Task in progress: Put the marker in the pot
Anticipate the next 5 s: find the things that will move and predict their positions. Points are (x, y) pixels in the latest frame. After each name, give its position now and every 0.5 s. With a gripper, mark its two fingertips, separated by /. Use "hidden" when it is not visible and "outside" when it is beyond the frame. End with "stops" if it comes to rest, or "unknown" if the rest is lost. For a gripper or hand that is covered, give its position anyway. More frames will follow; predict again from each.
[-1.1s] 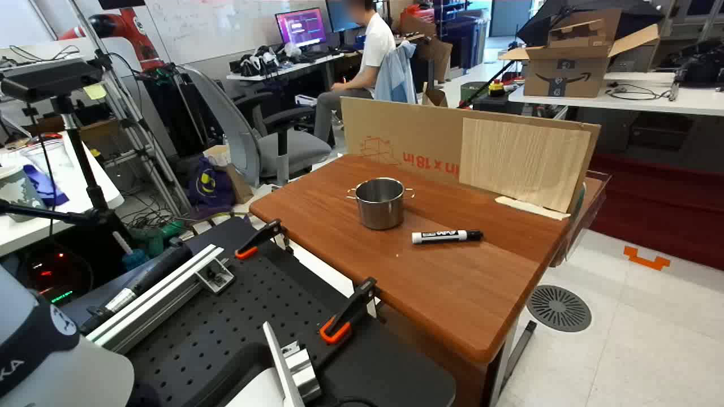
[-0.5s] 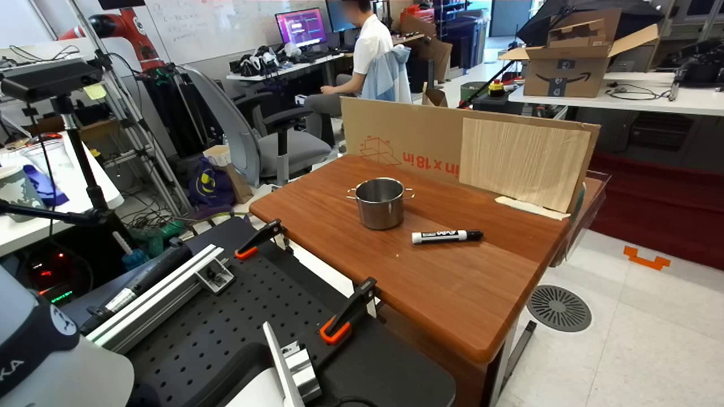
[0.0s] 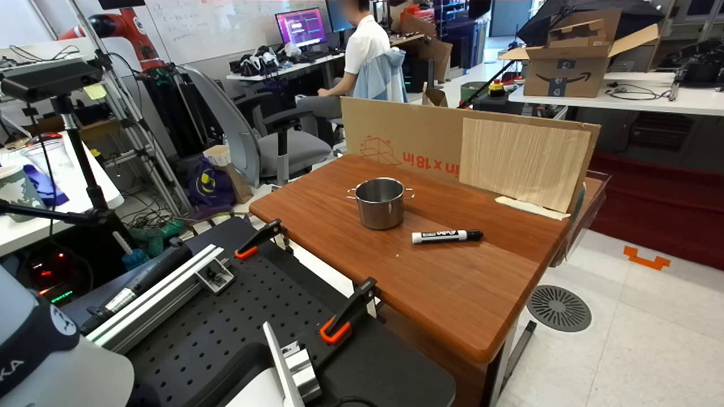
black and white marker: (447, 236) (447, 236) (447, 236) (447, 236) (447, 236) (447, 236) (447, 236) (447, 236) (449, 233) (458, 221) (470, 201)
gripper: (478, 16)/(403, 6) (485, 119)/(432, 92) (490, 147)/(442, 119) (474, 165)/(436, 135) (467, 202)/(444, 170) (468, 238)/(452, 204) (489, 244)/(475, 211) (486, 247)/(475, 217) (475, 247)/(470, 230) (479, 238)/(477, 231) (506, 203)/(503, 197)

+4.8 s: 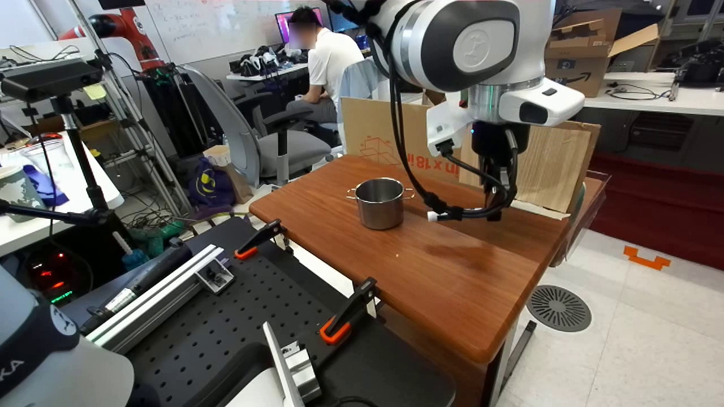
black and white marker: (464, 214) (478, 183) (473, 164) (449, 158) (426, 157) (408, 164) (396, 176) (388, 186) (386, 191) stops
gripper: (493, 221)/(491, 215) (512, 178)/(508, 173) (503, 151)/(498, 147) (479, 140)/(474, 137) (450, 141)/(445, 139) (431, 148)/(427, 145) (419, 164)/(415, 161) (411, 174)/(407, 171) (410, 184)/(398, 175) (417, 181)/(398, 166) (424, 159)/(404, 145)

